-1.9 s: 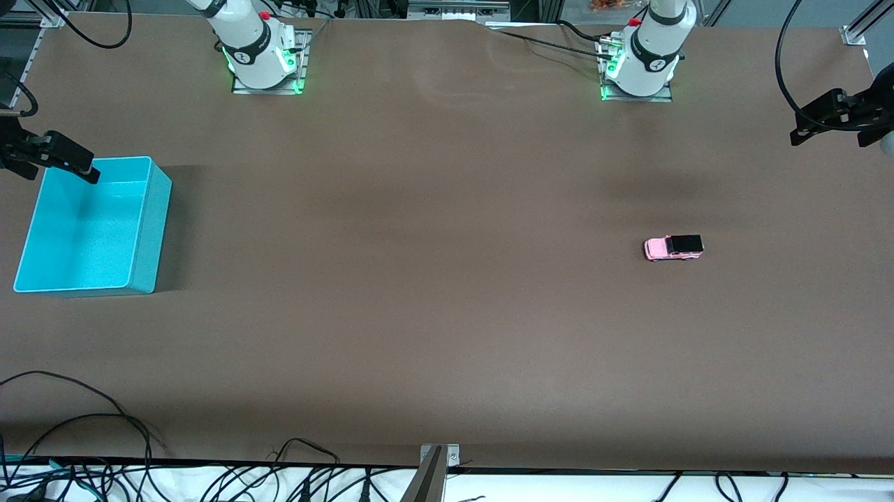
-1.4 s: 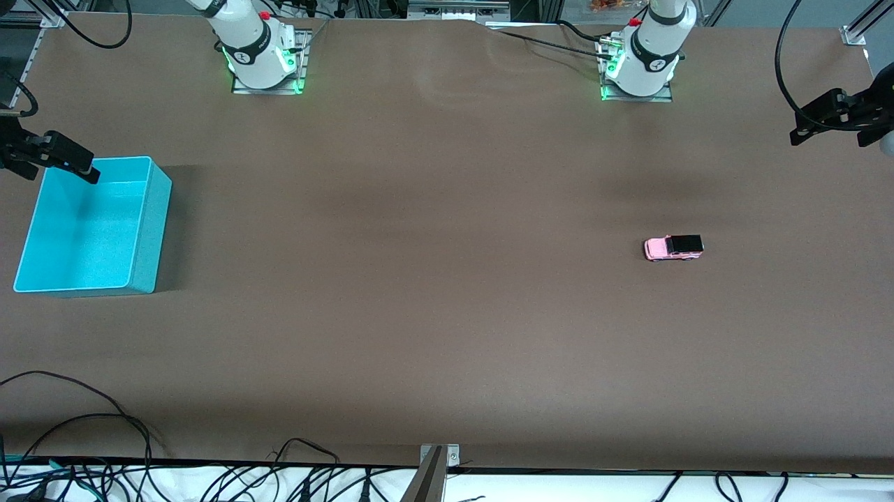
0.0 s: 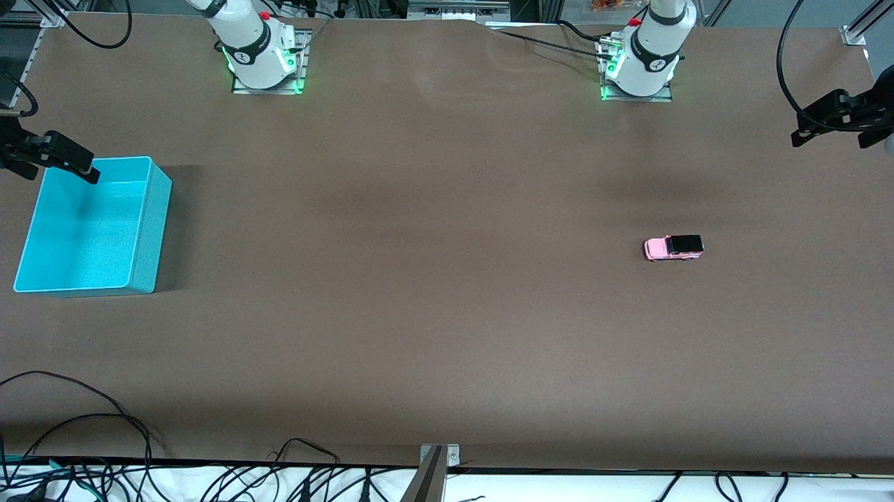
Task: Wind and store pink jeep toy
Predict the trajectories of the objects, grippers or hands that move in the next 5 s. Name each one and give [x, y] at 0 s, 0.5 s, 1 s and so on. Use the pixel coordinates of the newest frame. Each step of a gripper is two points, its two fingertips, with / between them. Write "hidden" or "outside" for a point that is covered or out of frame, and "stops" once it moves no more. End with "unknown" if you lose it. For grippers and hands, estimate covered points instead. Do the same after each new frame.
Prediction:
robot's left gripper: [796, 140]/[858, 141] [797, 140]/[858, 141] [797, 140]/[858, 141] [797, 140]/[858, 141] [797, 140]/[858, 141] [797, 140]/[858, 141] [797, 140]/[858, 141] [797, 140]/[859, 141] [797, 140]/[859, 141] [797, 140]/[859, 141] [782, 151]/[842, 153]

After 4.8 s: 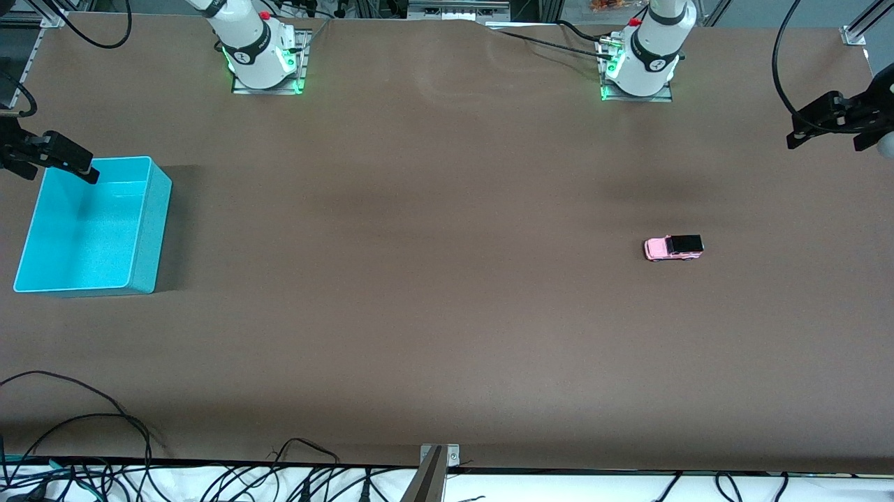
robot's left gripper: [792, 142]/[853, 144] [759, 193]/[814, 195] [723, 206]/[770, 208] [720, 215]/[765, 216] [701, 228]/[742, 229] [679, 228]/[717, 237] [673, 226]/[703, 251] [674, 225]/[691, 257] [679, 230]/[690, 263] [681, 245]/[684, 263] [673, 246]/[676, 264]

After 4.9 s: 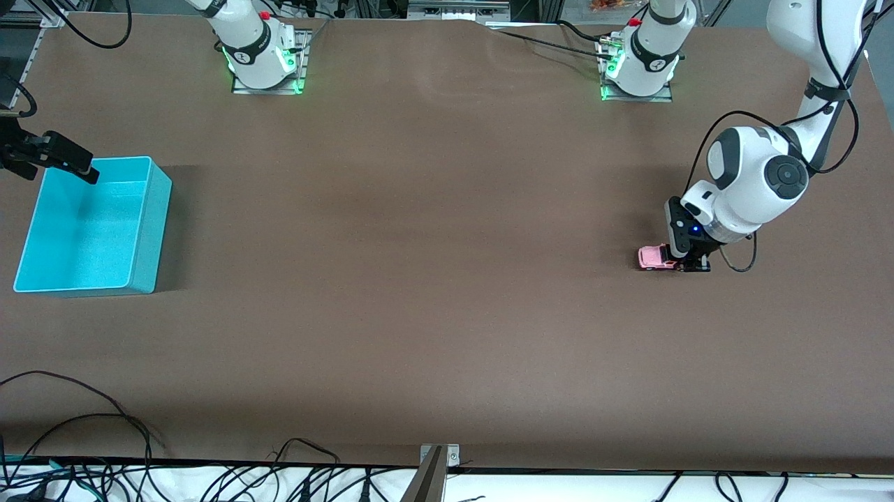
pink toy jeep with black roof: [668, 257] [659, 251] [673, 252] [691, 252] [714, 251] [740, 249] [759, 247] [760, 247] [740, 247] [683, 247] [583, 248]
robot's left gripper: [676, 247]/[679, 265] [666, 242]/[668, 260] [680, 242]/[683, 260] [693, 243]/[696, 261] [719, 242]/[724, 259] [746, 239]/[751, 257] [771, 237]/[775, 255] [769, 235]/[774, 256] [766, 231]/[774, 264] [774, 235]/[783, 269] [794, 241]/[807, 276]

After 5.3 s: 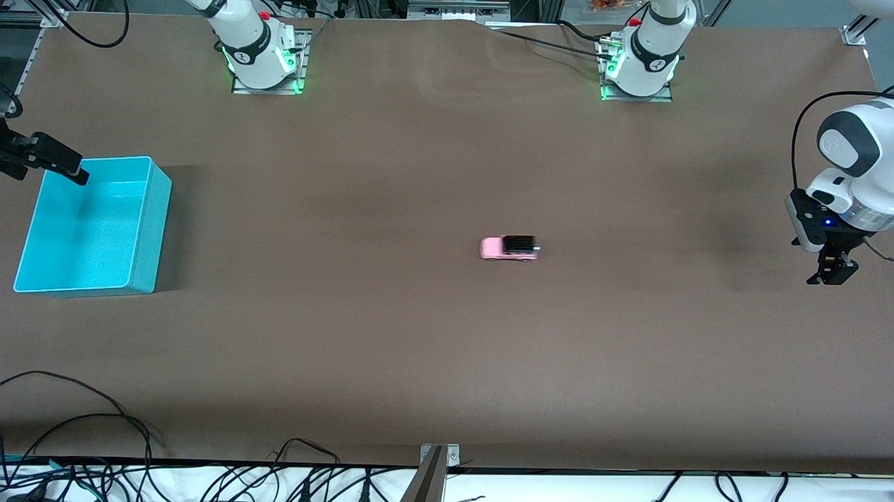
pink toy jeep with black roof: [510, 248] [357, 245] [215, 240] [189, 238] stops
robot's left gripper: [799, 245]/[813, 281] [805, 245]/[832, 280] [805, 230]/[846, 262] [809, 216]/[857, 246] [787, 203]/[839, 226] [774, 175]/[830, 188] [792, 143]/[852, 148] [780, 144]/[840, 145] [774, 144]/[834, 144] stops
robot's right gripper: [26, 175]/[83, 180] [26, 175]/[83, 180] [26, 175]/[83, 180] [26, 175]/[83, 180] [26, 175]/[83, 180] [25, 176]/[82, 181] [37, 183]/[93, 187] [44, 186]/[95, 190] [79, 204]/[122, 223] [107, 204]/[133, 239] [148, 212]/[160, 249]

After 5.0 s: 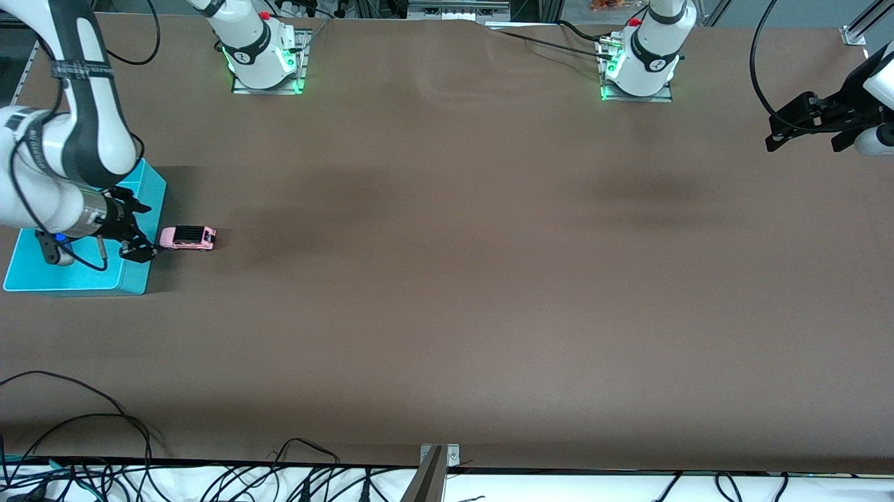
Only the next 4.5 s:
pink toy jeep with black roof: [189, 238] [189, 238] [189, 238] [187, 239] [184, 240] [140, 222] [95, 204] [88, 208] [100, 220] [101, 220]
robot's right gripper: [148, 212]/[160, 249] [170, 208]/[170, 243] [179, 216]/[175, 250] [194, 221]/[190, 252] [191, 230]/[188, 249] [162, 213]/[160, 234] [89, 186]/[88, 207] [95, 203]/[93, 222] [96, 205]/[91, 236] [63, 187]/[67, 226]

